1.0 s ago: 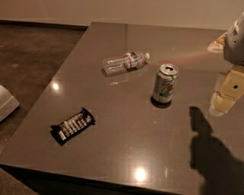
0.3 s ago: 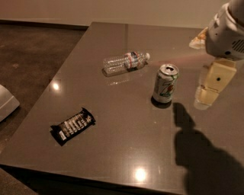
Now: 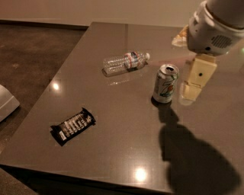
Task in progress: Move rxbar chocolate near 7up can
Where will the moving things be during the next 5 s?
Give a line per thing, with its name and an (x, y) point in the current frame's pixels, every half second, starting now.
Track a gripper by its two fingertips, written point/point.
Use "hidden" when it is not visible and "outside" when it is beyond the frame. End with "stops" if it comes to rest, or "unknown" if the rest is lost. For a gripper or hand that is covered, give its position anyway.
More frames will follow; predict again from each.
black rxbar chocolate bar: (73, 126) (73, 126) (73, 126) (73, 126) (73, 126) (73, 126) (73, 126) (72, 126) (72, 126) (77, 122) (87, 113)
robot gripper: (185, 102)/(174, 43) (157, 104)/(145, 49) (137, 110)/(125, 59) (129, 122)/(113, 71) (122, 132)/(101, 81) (110, 135)/(90, 87) (99, 139)/(83, 97) (94, 135)/(83, 105) (90, 132)/(83, 113) (93, 125)/(88, 113) (101, 116)/(97, 105)

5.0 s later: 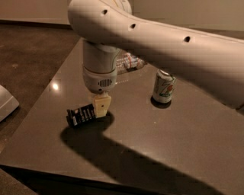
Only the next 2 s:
black rxbar chocolate bar: (87, 113) (102, 98) (114, 91) (124, 88) (133, 85)
robot gripper: (101, 116)/(97, 105) (115, 101)/(112, 92) (126, 94)/(123, 85) (135, 91)/(132, 82) (144, 88)/(141, 79)

